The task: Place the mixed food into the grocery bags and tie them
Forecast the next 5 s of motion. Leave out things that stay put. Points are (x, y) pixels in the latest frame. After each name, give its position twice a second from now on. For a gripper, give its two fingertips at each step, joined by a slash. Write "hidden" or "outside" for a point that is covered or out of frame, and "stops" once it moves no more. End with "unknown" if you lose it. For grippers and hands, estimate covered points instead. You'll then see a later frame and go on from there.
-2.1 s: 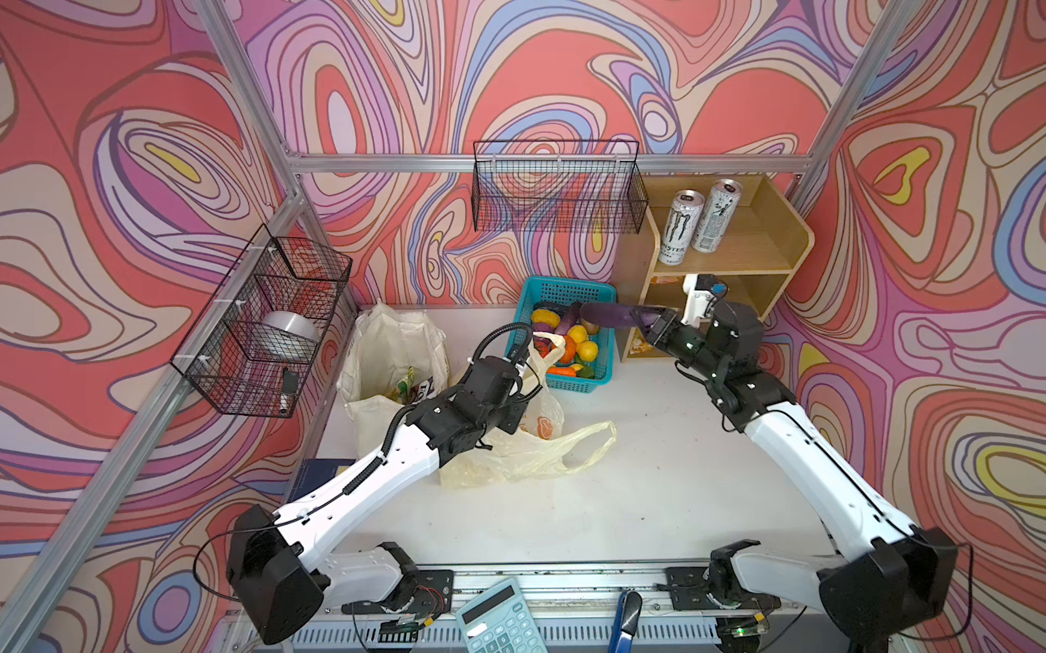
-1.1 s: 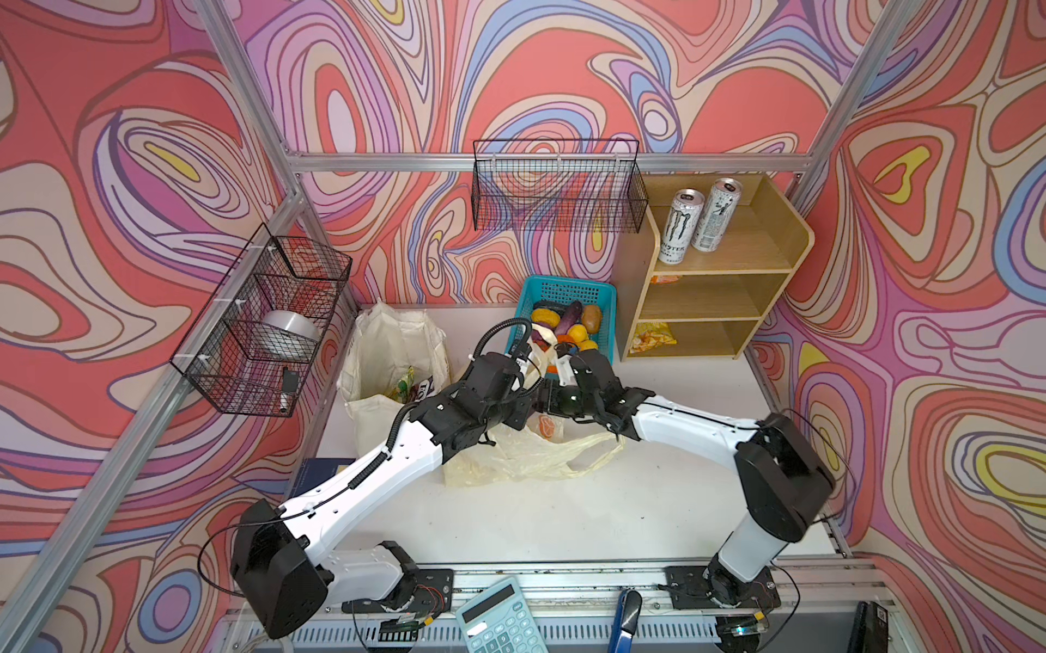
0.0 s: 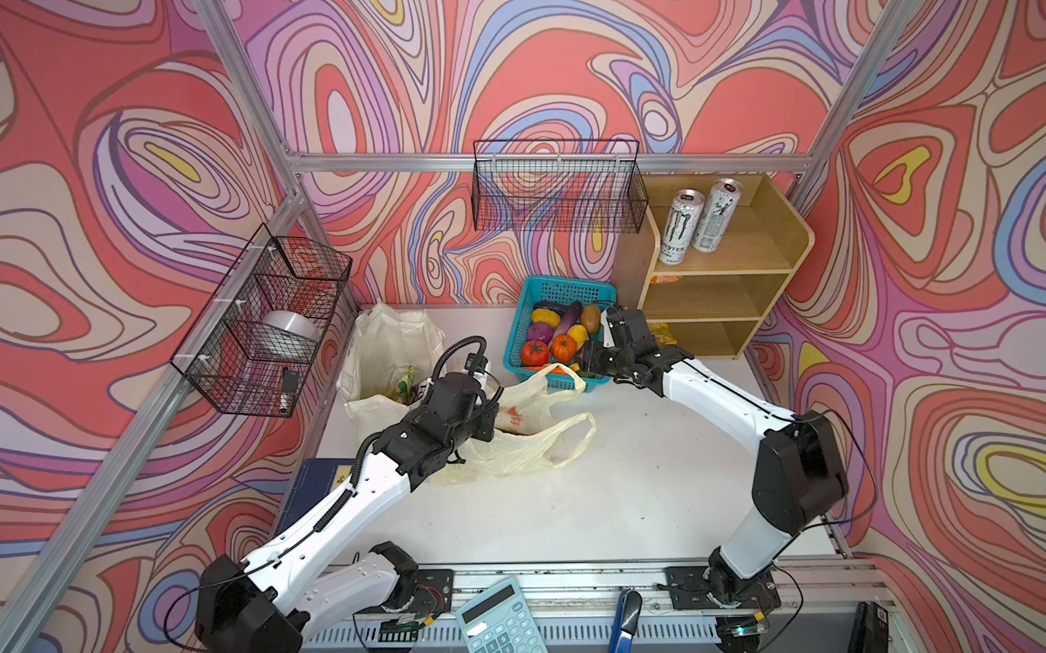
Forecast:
orange carrot with green top: (567, 369) (567, 369) (567, 369) (589, 334) (596, 323) (580, 344) (547, 389) (546, 412) (572, 439) stops
robot's left gripper: (487, 401)/(488, 402) (486, 404)/(487, 404) (487, 406)/(488, 406) (491, 401)/(492, 401) (504, 385)/(505, 385) (512, 377)/(513, 377) stops
robot's right gripper: (576, 356)/(597, 360) (579, 368)/(593, 370) (597, 359)/(598, 359) (600, 319)/(601, 319) (631, 281)/(632, 282) (600, 327)/(601, 327) (546, 374)/(547, 374) (508, 396)/(523, 398) (537, 375)/(558, 376) (592, 414)/(618, 417) (587, 407)/(613, 410)

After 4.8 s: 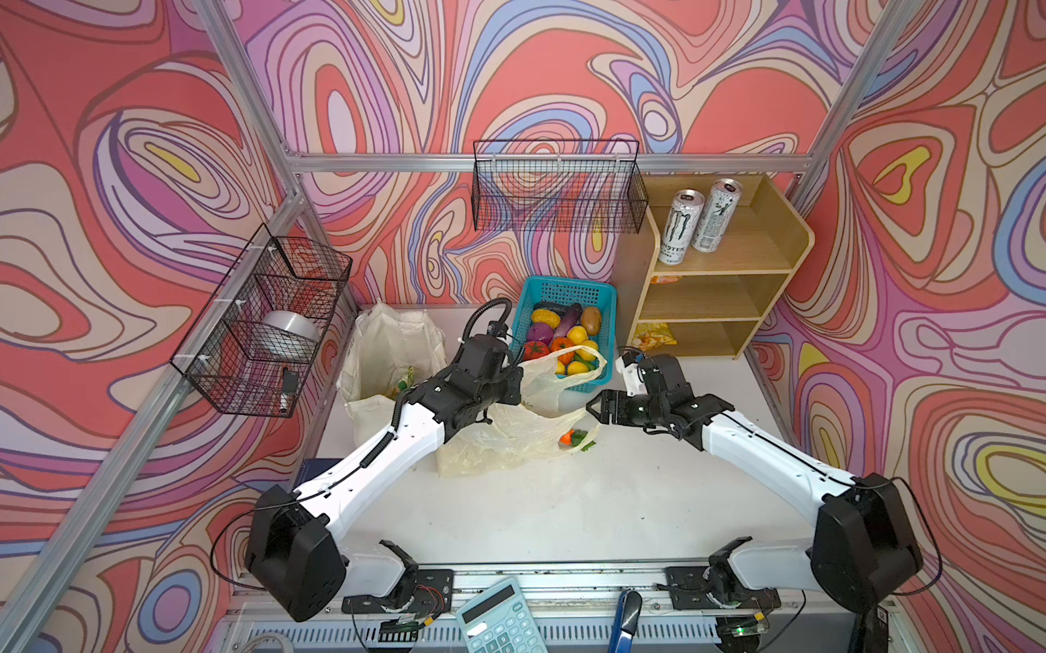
pale yellow plastic bag: (513, 423) (513, 423) (523, 412) (543, 402) (558, 401) (556, 396) (556, 396) (558, 399) (560, 402) (564, 407) (565, 413)
orange carrot with green top: (572, 439) (572, 439) (584, 416) (605, 386) (616, 377) hidden hidden hidden hidden hidden (572, 397)
robot's left gripper: (513, 374)/(514, 374) (513, 374)/(514, 374) (514, 374)/(515, 374) (506, 353)/(507, 353) (483, 377)/(515, 378) (482, 318)/(529, 325) (494, 295)/(536, 303) (526, 298)/(560, 303) (519, 295)/(520, 295) (482, 338)/(483, 338) (493, 338)/(494, 338)
robot's right gripper: (587, 407)/(614, 410) (592, 415)/(617, 417) (599, 411)/(601, 411) (619, 299)/(621, 299) (612, 308)/(613, 308) (608, 297)/(609, 297) (607, 299)/(608, 298) (606, 301)/(607, 301) (628, 310)/(629, 310) (648, 314)/(650, 313) (649, 298)/(679, 298)

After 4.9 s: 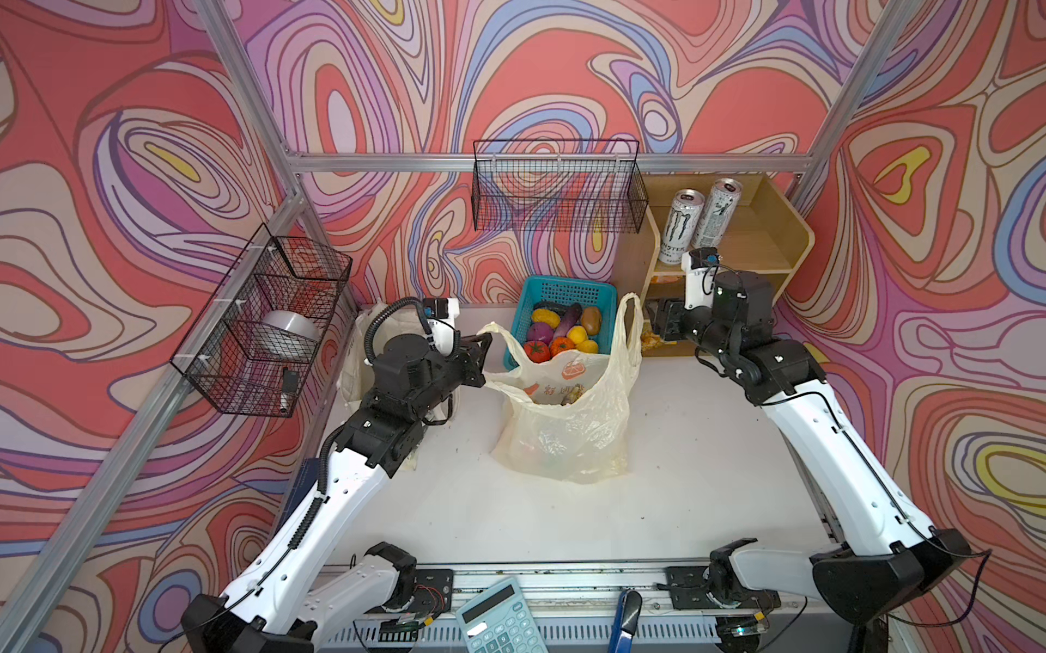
robot's left gripper: (489, 336)/(490, 336) (509, 342)/(509, 342) (517, 338)/(518, 338) (522, 338)/(524, 338) (474, 325)/(510, 337) (481, 355)/(516, 366) (509, 352)/(516, 354) (516, 350)/(517, 351) (516, 350)/(517, 351) (527, 351)/(528, 352) (502, 348)/(534, 363)
robot's right gripper: (647, 301)/(674, 300) (616, 287)/(641, 283) (535, 343)/(554, 332) (516, 345)/(527, 339) (519, 317)/(523, 315) (519, 312)/(519, 311) (513, 316)/(522, 312) (520, 307)/(542, 295) (513, 309)/(522, 305) (511, 299)/(511, 299) (512, 307)/(513, 306)

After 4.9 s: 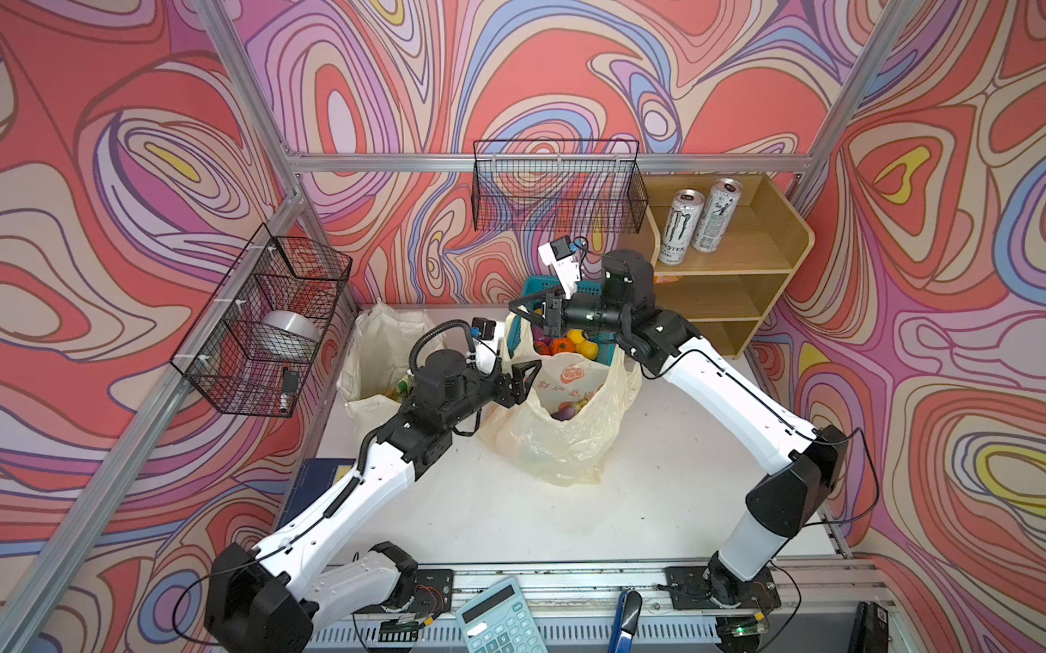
pale yellow plastic bag: (561, 415) (565, 417) (564, 424) (556, 422) (542, 415) (539, 415) (548, 418) (562, 423) (570, 426) (568, 425) (550, 419)
white and orange snack packet: (570, 382) (579, 389) (578, 395) (563, 389) (551, 378) (549, 377) (558, 382) (573, 389) (584, 394) (582, 394) (568, 387)
robot's left gripper: (514, 352)/(540, 363) (487, 335)/(525, 360) (529, 333)/(544, 345) (512, 343)/(513, 344) (504, 337)/(505, 338) (506, 338)/(507, 339) (489, 343)/(522, 362) (515, 337)/(537, 363) (542, 346)/(550, 357) (547, 368)/(548, 369) (525, 354)/(526, 354)
robot's right gripper: (510, 305)/(511, 305) (516, 308)/(516, 308) (512, 315)/(512, 315) (534, 304)/(549, 296) (500, 319)/(521, 311) (485, 321)/(492, 318) (519, 305)/(519, 305) (527, 326)/(527, 326) (527, 326)/(527, 326) (525, 328)/(525, 326) (537, 326)/(548, 311)

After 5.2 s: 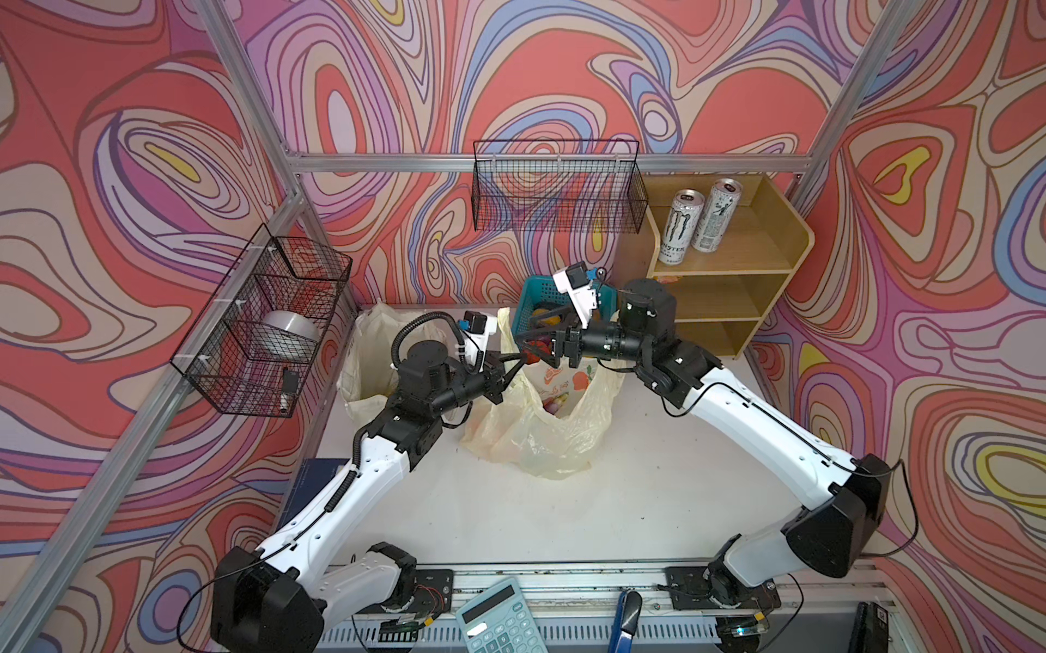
robot's left gripper: (526, 356)/(526, 356) (528, 359)/(529, 360) (520, 357)/(535, 369) (527, 361)/(538, 372) (530, 373)/(534, 376) (521, 365)/(522, 366) (522, 367)/(523, 367) (522, 371)/(523, 372) stops
robot's right gripper: (517, 338)/(529, 321) (500, 334)/(507, 325) (504, 334)/(504, 333) (511, 339)/(511, 338) (512, 334)/(514, 332) (562, 273)/(589, 271) (580, 267)/(607, 268) (588, 296)/(624, 295) (587, 348)/(616, 346) (575, 358)/(599, 352) (584, 361)/(586, 361)

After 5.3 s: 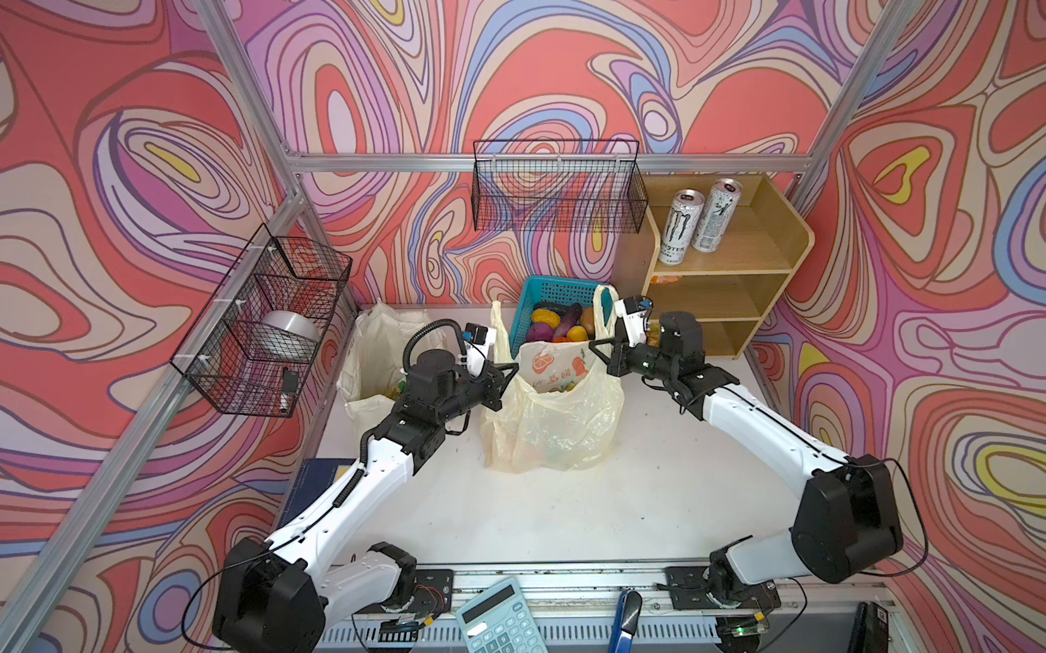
white and orange snack packet: (556, 366) (561, 371) (565, 374) stops
robot's left gripper: (517, 366)/(518, 366) (545, 364)/(545, 365) (549, 365)/(550, 365) (551, 371)/(551, 371) (551, 372)/(552, 373) (551, 372)/(551, 372) (550, 373)/(551, 374) (550, 374)/(551, 374) (551, 374)/(551, 374) (535, 366)/(536, 366) (552, 374)/(552, 375)
robot's right gripper: (590, 345)/(590, 345) (575, 369)/(576, 368) (577, 378)/(584, 369) (575, 350)/(595, 336) (557, 332)/(581, 318) (571, 322)/(572, 322) (584, 325)/(612, 310) (593, 376)/(629, 361) (587, 369)/(615, 358) (595, 361)/(597, 360) (580, 376)/(581, 375)

